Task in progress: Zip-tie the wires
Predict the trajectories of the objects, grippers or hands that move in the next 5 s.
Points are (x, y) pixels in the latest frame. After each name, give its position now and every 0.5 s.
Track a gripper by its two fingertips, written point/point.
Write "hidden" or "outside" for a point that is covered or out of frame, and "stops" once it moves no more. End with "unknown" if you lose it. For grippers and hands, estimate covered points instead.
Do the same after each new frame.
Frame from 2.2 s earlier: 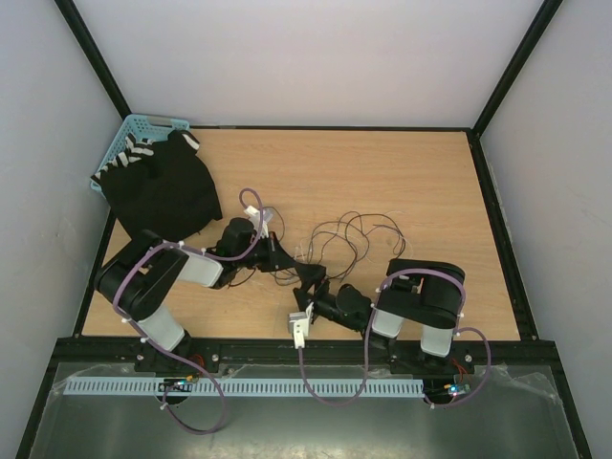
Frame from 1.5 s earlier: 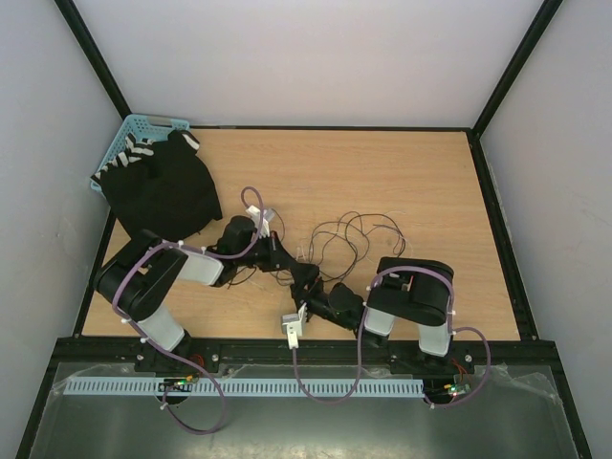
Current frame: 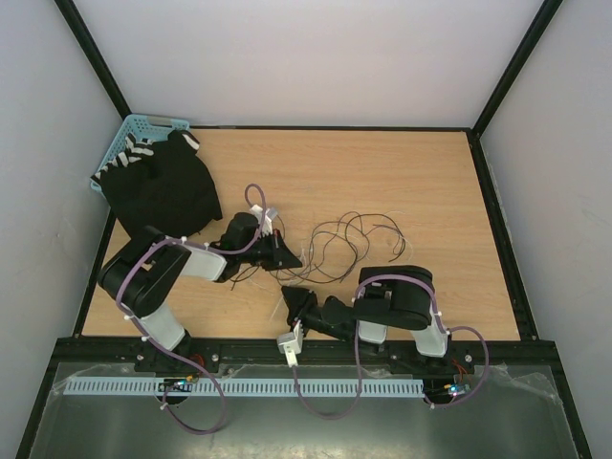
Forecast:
bundle of thin wires: (331, 250) (331, 250) (331, 250) (331, 250) (331, 249) (331, 249) (333, 252) (333, 257) (332, 261) stops
white zip tie: (294, 278) (294, 278) (294, 278) (294, 278) (295, 271) (297, 262) (295, 261) (291, 267) (285, 271) stops
robot's left gripper: (301, 263)/(301, 263) (301, 264)/(301, 264) (301, 264)/(301, 264) (301, 264)/(301, 264) (301, 264)/(301, 264) (299, 255)/(299, 255) (294, 255)/(294, 255) (296, 260)/(296, 261) (295, 260)/(295, 261) (293, 259)/(293, 259) (287, 258)/(287, 259)

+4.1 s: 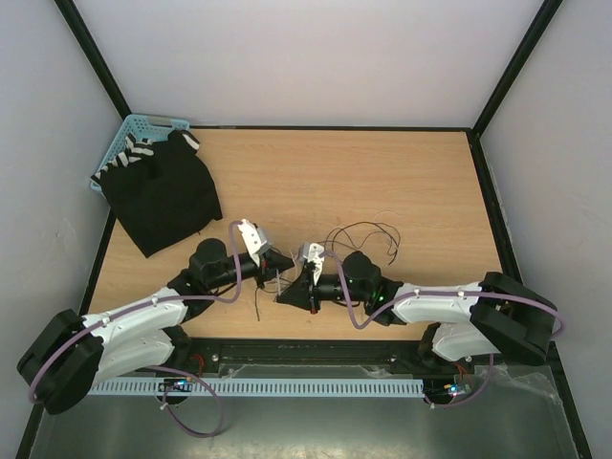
white zip tie: (283, 273) (284, 270) (286, 268) (285, 267) (286, 267) (286, 269) (286, 270) (287, 270) (288, 271) (291, 278) (292, 284)
robot's left gripper: (294, 260)/(294, 260) (292, 257)/(293, 258) (286, 256)/(286, 257) (280, 255)/(280, 255) (279, 256)/(279, 257) (280, 257)/(280, 257) (281, 258)/(281, 259) (281, 259)/(281, 259) (282, 260)/(282, 260) (287, 270)/(287, 270) (288, 281)/(288, 281)
robot's right gripper: (276, 299)/(276, 299) (279, 297)/(279, 297) (282, 295)/(282, 295) (285, 294)/(285, 294) (287, 295)/(287, 295) (288, 297)/(288, 297) (288, 297)/(288, 297) (288, 297)/(288, 297) (289, 297)/(289, 297) (291, 300)/(291, 300) (297, 295)/(297, 295)

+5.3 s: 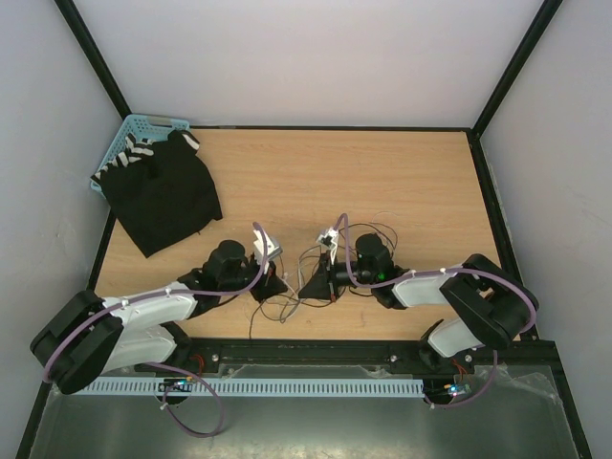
bundle of thin wires: (326, 273) (326, 273) (325, 273) (325, 267) (331, 249) stops
white zip tie: (293, 288) (293, 288) (297, 286) (304, 257) (318, 232) (316, 246) (312, 253) stops
robot's left gripper: (287, 287)/(287, 287) (289, 291)/(289, 291) (289, 278)/(290, 278) (305, 247)/(306, 247) (322, 223)/(322, 223) (312, 257)/(313, 257) (305, 259)/(305, 259) (298, 253)/(298, 253) (305, 240)/(305, 240) stops
robot's right gripper: (299, 293)/(299, 293) (300, 297)/(300, 297) (306, 306)/(306, 306) (298, 284)/(298, 284) (312, 253)/(312, 253) (315, 266)/(315, 266) (315, 267)/(315, 267) (314, 267)/(314, 267) (313, 269)/(313, 269) (313, 271)/(313, 271) (309, 275)/(309, 275)

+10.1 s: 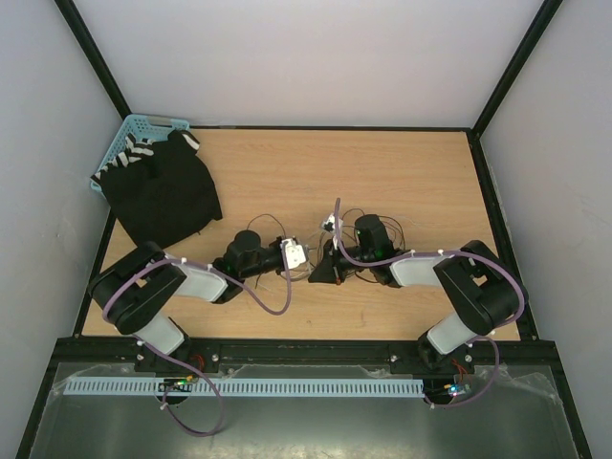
robot's right gripper: (308, 279)/(308, 279) (308, 279)/(308, 279) (308, 277)/(308, 277) (308, 272)/(308, 272) (308, 271)/(308, 271) (307, 268)/(307, 268) (308, 267)/(308, 267) (308, 266)/(308, 266) (310, 269)/(310, 269) (311, 267)/(311, 267) (312, 273)/(314, 271)

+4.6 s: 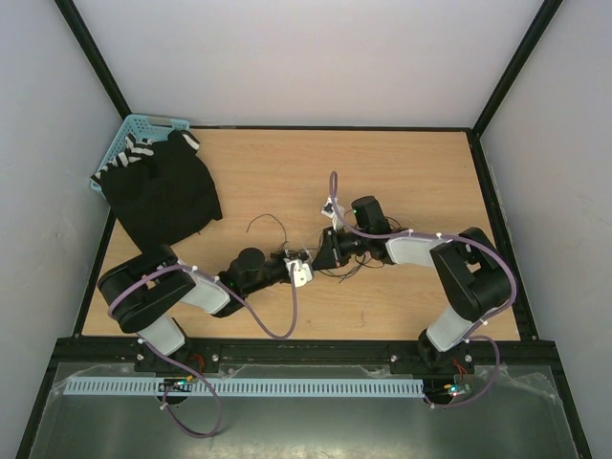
robot's left gripper: (310, 254)/(310, 254) (308, 255)/(308, 255) (308, 257)/(308, 257) (308, 258)/(308, 258) (308, 258)/(308, 258) (310, 258)/(310, 258) (304, 264)/(304, 264) (290, 241)/(299, 251) (288, 243)/(302, 257) (295, 245)/(312, 260) (306, 237)/(320, 248)
robot's right gripper: (311, 267)/(311, 267) (312, 274)/(315, 271) (310, 262)/(316, 257) (302, 253)/(307, 249) (303, 255)/(303, 255) (300, 246)/(300, 246) (299, 239)/(299, 239) (302, 240)/(302, 240) (311, 234)/(311, 234) stops

